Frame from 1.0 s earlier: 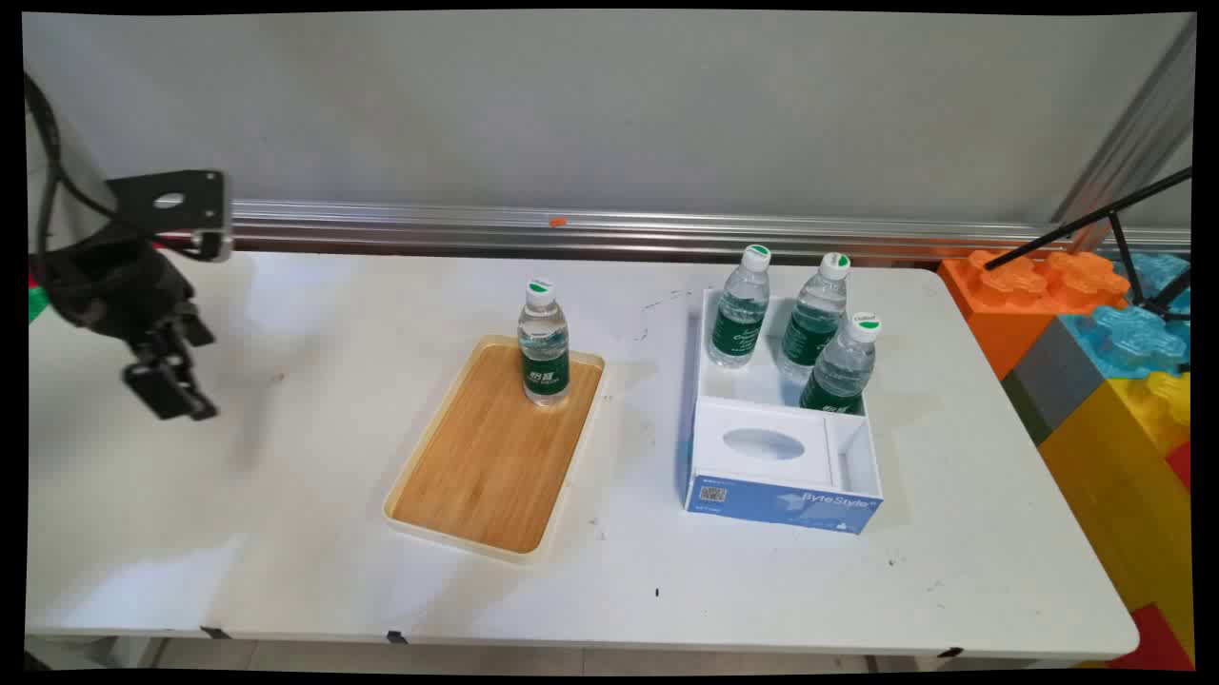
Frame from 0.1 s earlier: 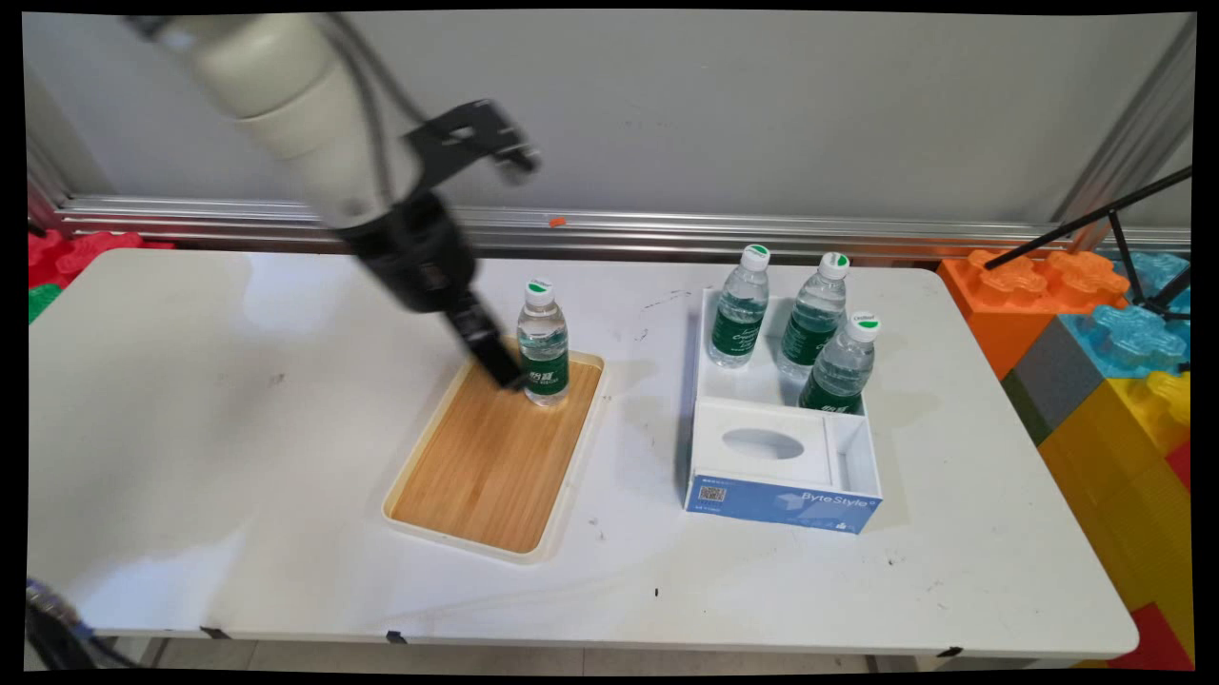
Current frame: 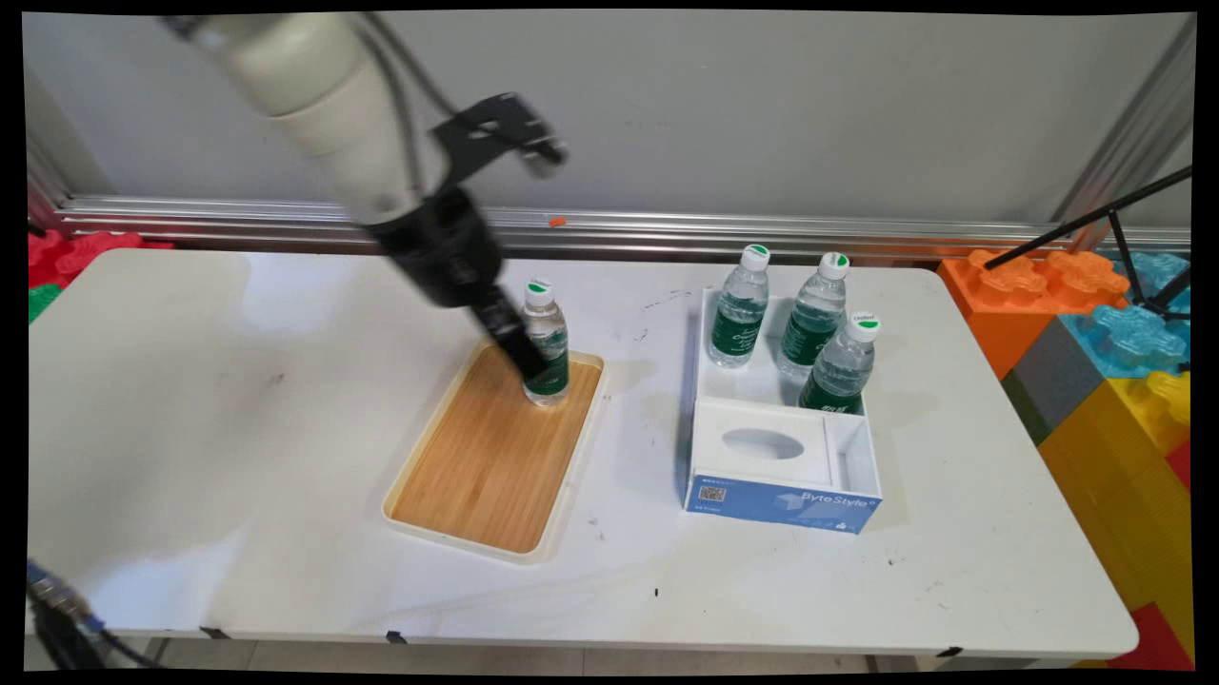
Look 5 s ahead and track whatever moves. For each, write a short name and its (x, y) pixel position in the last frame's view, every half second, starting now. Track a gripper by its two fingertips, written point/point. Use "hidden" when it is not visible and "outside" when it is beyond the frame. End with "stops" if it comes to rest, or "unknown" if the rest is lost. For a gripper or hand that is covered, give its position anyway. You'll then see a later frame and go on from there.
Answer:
water bottle with green label: (840, 375) (840, 375) (840, 375) (840, 375) (840, 375) (841, 376) (836, 335) (805, 281) (694, 272) (602, 316) (547, 381)
robot gripper: (537, 373)/(545, 358) (706, 366)/(704, 347) (811, 382)/(800, 354) (857, 404)/(840, 365) (867, 409)/(848, 363) (861, 402)/(849, 366) (861, 358)/(846, 325) (835, 298)/(821, 270) (714, 296)/(712, 268) (611, 344)/(619, 311) (553, 407)/(565, 367)

